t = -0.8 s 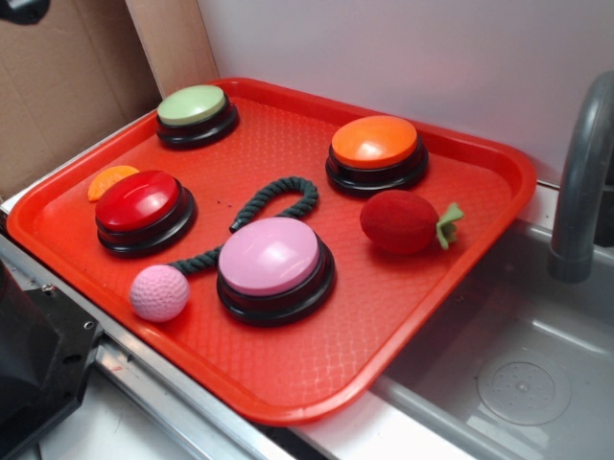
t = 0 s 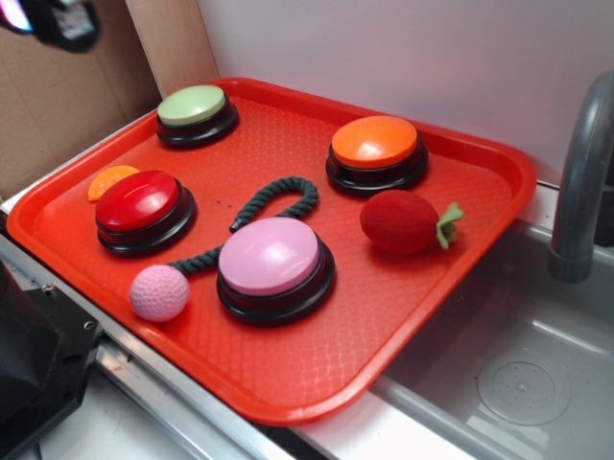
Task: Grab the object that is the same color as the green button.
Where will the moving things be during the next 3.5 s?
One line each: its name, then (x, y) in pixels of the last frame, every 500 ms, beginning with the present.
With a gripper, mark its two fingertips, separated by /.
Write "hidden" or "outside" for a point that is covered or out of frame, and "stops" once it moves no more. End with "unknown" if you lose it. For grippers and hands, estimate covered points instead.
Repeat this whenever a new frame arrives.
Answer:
dark green rope: (261, 217) (261, 217) (261, 217) (261, 216) (261, 216) (260, 213) (256, 202) (250, 181)
robot's right gripper: (48, 42)/(92, 55) (146, 87)/(189, 107) (207, 133)/(247, 157) (240, 180)/(270, 206) (252, 181)/(284, 207) (261, 183)/(281, 198) (263, 186)/(273, 194) (223, 146)/(235, 151)

